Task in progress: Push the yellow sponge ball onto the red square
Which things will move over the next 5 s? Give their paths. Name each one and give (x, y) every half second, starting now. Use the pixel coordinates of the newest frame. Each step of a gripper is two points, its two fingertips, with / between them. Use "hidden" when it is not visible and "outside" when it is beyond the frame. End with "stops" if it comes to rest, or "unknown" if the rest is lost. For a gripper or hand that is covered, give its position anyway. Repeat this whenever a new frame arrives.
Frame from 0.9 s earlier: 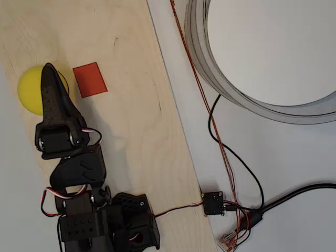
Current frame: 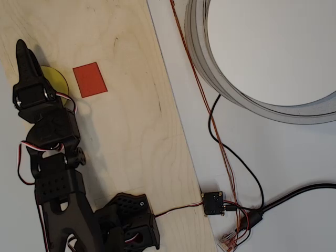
yellow sponge ball: (43, 90) (43, 90) (43, 90) (43, 90) (43, 90) (43, 90) (43, 90) (43, 90) (46, 88) (50, 85) (55, 83)
gripper: (25, 46)/(20, 40) outside outside outside outside outside outside (1, 85)/outside (9, 85)/(3, 72) (15, 77)/(9, 65) (26, 69)/(20, 57)

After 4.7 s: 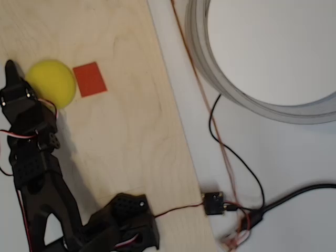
yellow sponge ball: (51, 84) (57, 82) (63, 80) (71, 79) (78, 77) (84, 77) (86, 76) (87, 76) (87, 78) (86, 80) (85, 80)
gripper: (19, 75)/(13, 63) (31, 68)/(25, 56) (36, 67)/(30, 55) (45, 66)/(40, 55) (51, 64)/(46, 53) (57, 61)/(53, 50) (57, 61)/(53, 50) (59, 59)/(55, 48) (61, 61)/(57, 50) (44, 58)/(40, 47) (39, 64)/(33, 57)

